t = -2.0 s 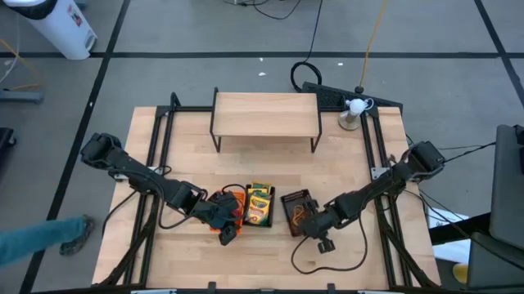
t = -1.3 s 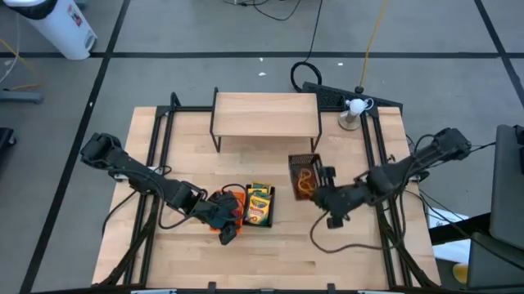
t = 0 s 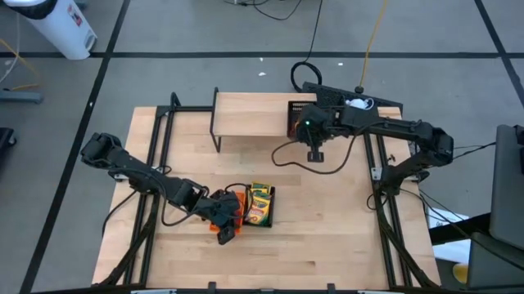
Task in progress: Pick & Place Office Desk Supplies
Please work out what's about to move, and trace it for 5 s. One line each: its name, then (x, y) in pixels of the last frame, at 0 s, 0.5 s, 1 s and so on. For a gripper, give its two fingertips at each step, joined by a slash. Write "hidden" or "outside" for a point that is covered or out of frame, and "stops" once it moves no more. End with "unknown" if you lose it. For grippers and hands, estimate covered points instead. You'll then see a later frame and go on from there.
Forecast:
robot's left gripper: (238, 218)/(240, 227) (237, 220)/(239, 229) (237, 220)/(240, 229) (237, 220)/(240, 229) (237, 220)/(240, 229) (237, 220)/(240, 229) (250, 212)/(253, 221) (258, 224)/(258, 233) (258, 225)/(258, 235) (259, 220)/(259, 230) (258, 220)/(258, 230)
robot's right gripper: (303, 140)/(303, 140) (304, 136)/(304, 136) (305, 135)/(305, 135) (305, 136)/(305, 134) (303, 137)/(303, 131) (307, 136)/(308, 126) (307, 165)/(305, 154) (298, 206)/(296, 194) (298, 211)/(296, 199) stops

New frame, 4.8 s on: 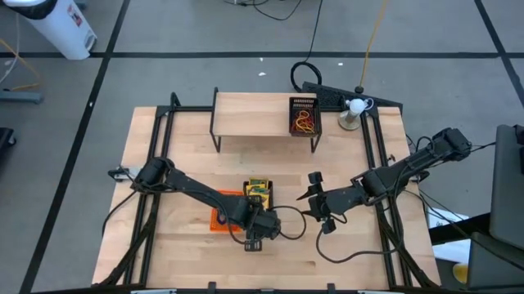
dark basket with crayon boxes: (258, 202) (258, 202) (258, 202) (258, 202) (258, 202) (258, 202) (258, 198) (260, 185) (261, 171) (261, 152) (259, 125)
robot's left gripper: (259, 220)/(259, 230) (262, 220)/(263, 230) (262, 217)/(263, 226) (258, 215)/(258, 224) (260, 214)/(261, 223) (260, 218)/(261, 227) (257, 218)/(258, 227) (255, 219)/(255, 219) (262, 209)/(262, 209) (263, 173)/(263, 173) (262, 150)/(262, 150)
robot's right gripper: (300, 212)/(297, 200) (300, 212)/(297, 200) (300, 212)/(297, 200) (300, 212)/(297, 200) (300, 212)/(297, 200) (300, 212)/(297, 200) (300, 212)/(298, 200) (313, 205)/(311, 194) (325, 200)/(324, 189) (321, 204)/(321, 194) (318, 204)/(317, 194)

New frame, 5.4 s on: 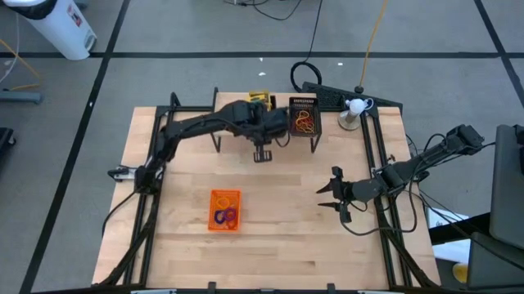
robot's left gripper: (267, 138)/(267, 138) (269, 131)/(269, 131) (270, 132)/(270, 132) (270, 132)/(270, 132) (271, 134)/(271, 134) (271, 131)/(272, 137) (272, 127)/(273, 137) (268, 128)/(269, 140) (256, 184)/(256, 198) (232, 215)/(232, 229) (226, 224)/(226, 237)

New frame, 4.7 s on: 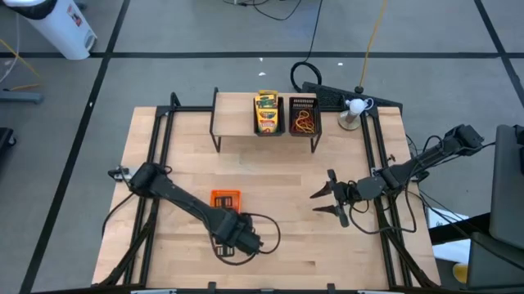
orange basket with hair ties: (224, 210) (224, 210) (224, 211) (223, 212) (222, 205) (238, 172) (238, 133) (232, 116) (227, 112) stops
robot's left gripper: (222, 218)/(222, 230) (225, 224)/(225, 236) (220, 223)/(220, 235) (222, 228)/(222, 237) (222, 223)/(222, 223) (244, 200)/(244, 200) (243, 157)/(243, 157) (239, 136)/(239, 136) (233, 131)/(233, 131) stops

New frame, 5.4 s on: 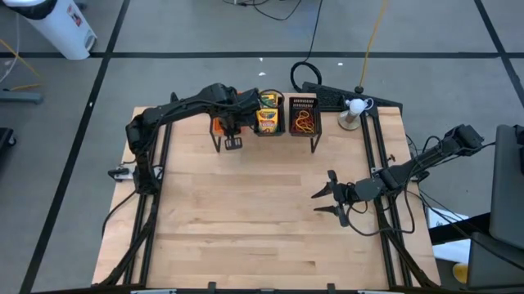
robot's left gripper: (232, 132)/(232, 133) (232, 131)/(233, 135) (231, 127)/(233, 137) (239, 127)/(242, 140) (224, 174)/(226, 188) (218, 196)/(220, 206) (213, 187)/(213, 196) (213, 182)/(214, 190) (215, 184)/(215, 193) (216, 185)/(215, 194) (217, 178)/(215, 187)
robot's right gripper: (314, 209)/(311, 199) (314, 209)/(311, 199) (314, 209)/(311, 199) (313, 209)/(311, 199) (320, 211)/(317, 200) (329, 205)/(326, 195) (331, 195)/(329, 185) (330, 192)/(328, 183) stops

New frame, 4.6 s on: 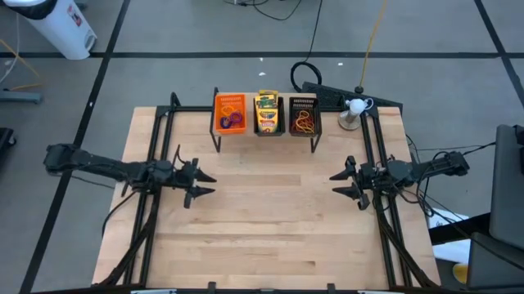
robot's left gripper: (216, 183)/(215, 191) (217, 177)/(215, 186) (212, 178)/(209, 187) (211, 173)/(209, 183) (210, 173)/(209, 183) (210, 175)/(209, 185) stops

